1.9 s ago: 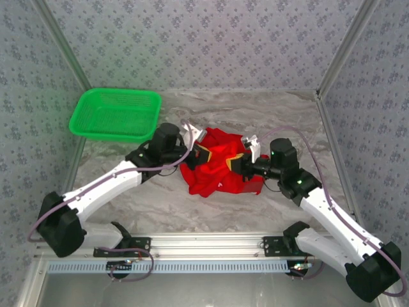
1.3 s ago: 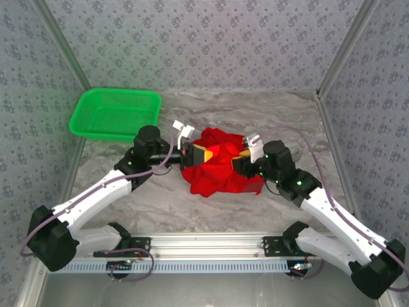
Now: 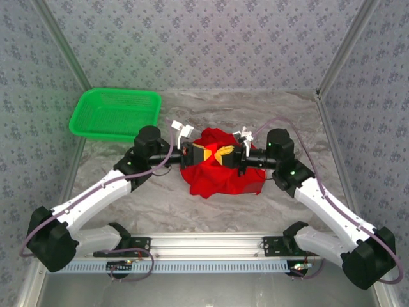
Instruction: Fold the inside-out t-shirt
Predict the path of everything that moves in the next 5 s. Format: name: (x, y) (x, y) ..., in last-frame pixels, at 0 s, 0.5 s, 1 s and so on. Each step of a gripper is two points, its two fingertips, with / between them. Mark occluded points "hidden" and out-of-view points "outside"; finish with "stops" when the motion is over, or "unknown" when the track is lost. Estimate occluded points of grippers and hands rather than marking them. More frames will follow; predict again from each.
robot's left gripper: (210, 152)/(210, 152) (202, 153)/(211, 161) (211, 159)/(219, 167) (212, 162)/(212, 162) (204, 165)/(204, 165) (204, 166)/(204, 166) (193, 157)/(195, 159) (174, 163)/(186, 165) (166, 165)/(184, 167) (178, 166)/(190, 169) (187, 164)/(187, 164)
robot's right gripper: (215, 155)/(216, 155) (217, 142)/(217, 142) (214, 138)/(215, 138) (220, 139)/(223, 137) (223, 160)/(231, 154) (218, 167)/(225, 160) (214, 158)/(214, 158) (198, 158)/(199, 158) (199, 155)/(199, 155) (200, 155)/(200, 155) (205, 152)/(205, 152)

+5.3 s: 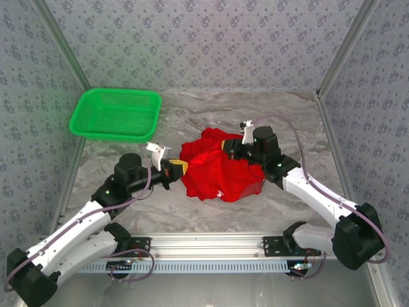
robot's left gripper: (187, 164)/(187, 164) (182, 156)/(184, 157) (178, 161)/(191, 166) (194, 165)/(213, 175) (193, 157)/(205, 161) (193, 163)/(193, 163) (201, 172)/(201, 172) (196, 163)/(196, 163) (196, 161)/(196, 161) (196, 160)/(196, 160) (194, 157)/(194, 157)
robot's right gripper: (222, 144)/(223, 144) (220, 148)/(220, 148) (210, 150)/(210, 150) (210, 150)/(211, 150) (211, 149)/(211, 149) (216, 147)/(216, 147) (214, 152)/(215, 152) (218, 159)/(224, 156) (201, 171)/(203, 166) (196, 169)/(197, 166) (204, 168)/(204, 167)

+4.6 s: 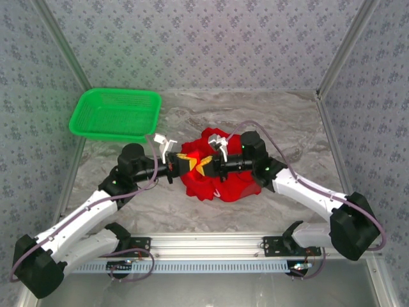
robot's left gripper: (196, 160)/(196, 160) (192, 155)/(194, 156) (183, 151)/(194, 158) (193, 155)/(203, 165) (200, 158)/(200, 158) (191, 158)/(191, 158) (190, 158)/(190, 158) (190, 159)/(190, 159) (198, 161)/(198, 161) (201, 158)/(206, 160) (206, 154)/(215, 154)
robot's right gripper: (197, 168)/(197, 167) (205, 165)/(205, 165) (202, 151)/(202, 151) (198, 154)/(198, 154) (200, 154)/(200, 154) (218, 168)/(227, 162) (209, 168)/(216, 159) (215, 155)/(215, 155) (233, 164)/(233, 163) (237, 168)/(237, 168) (238, 170)/(238, 170)

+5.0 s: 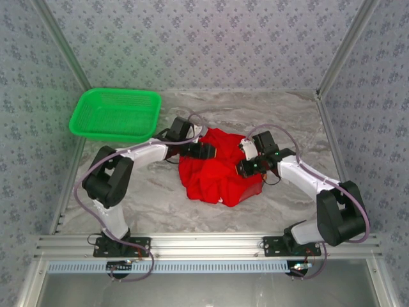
red t-shirt: (220, 168) (220, 168) (220, 168) (220, 168) (220, 168) (220, 167) (220, 167) (220, 166) (212, 164) (206, 162) (207, 163)
robot's left gripper: (206, 154)/(215, 154) (216, 153)/(221, 153) (215, 152)/(221, 152) (217, 152)/(221, 152) (213, 153)/(219, 153) (218, 152)/(218, 152) (212, 139)/(212, 139) (207, 136)/(207, 136) (193, 134)/(193, 134) (155, 132)/(155, 132) (155, 133)/(155, 133)
robot's right gripper: (238, 170)/(238, 170) (238, 170)/(238, 170) (238, 169)/(238, 169) (238, 169)/(238, 169) (238, 169)/(238, 168) (239, 168)/(239, 168) (237, 157)/(237, 157) (235, 149)/(235, 148) (223, 144)/(225, 143) (249, 157)/(262, 158) (251, 162)/(253, 162)

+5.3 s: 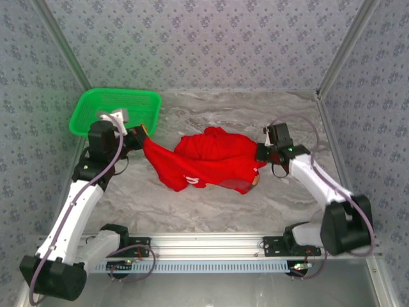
red t-shirt: (207, 161) (197, 173) (197, 173) (197, 173) (200, 143) (198, 125) (203, 127) (199, 71) (198, 80) (211, 146) (215, 150)
robot's left gripper: (144, 129)/(144, 129) (126, 152)/(126, 152) (128, 154)/(128, 154) (128, 154)/(128, 154) (105, 116)/(105, 116) (38, 73)/(38, 73) (44, 25)/(44, 25) outside (126, 28)/(126, 28) (161, 165)/(161, 165) (167, 173)/(167, 173)
robot's right gripper: (259, 152)/(260, 153) (243, 185)/(253, 186) (244, 168)/(250, 170) (245, 166)/(245, 166) (285, 99)/(286, 99) (338, 64)/(339, 64) (354, 37)/(355, 37) (319, 3)/(319, 3) (309, 63)/(309, 63) (281, 166)/(281, 166) (290, 164)/(290, 164)

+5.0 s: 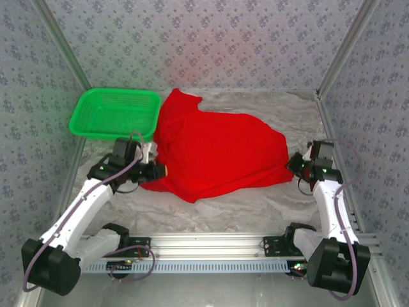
red t-shirt: (215, 150) (198, 129) (202, 110) (205, 92) (208, 79) (216, 129) (221, 159) stops
robot's left gripper: (166, 171)/(166, 171) (81, 104)/(81, 104) (47, 53)/(47, 53) (93, 2)/(93, 2) outside (171, 167)/(171, 167) (174, 187)/(179, 187) (174, 160)/(185, 159) (182, 135)/(196, 136) (185, 115)/(198, 116) (184, 118)/(196, 118)
robot's right gripper: (290, 163)/(290, 163) (335, 95)/(336, 95) (360, 82)/(361, 83) (326, 36)/(326, 37) (331, 18)/(331, 18) (294, 157)/(294, 158) (298, 171)/(304, 176) (269, 149)/(282, 153) (258, 131)/(268, 135) (272, 110)/(282, 115) (278, 115)/(287, 119)

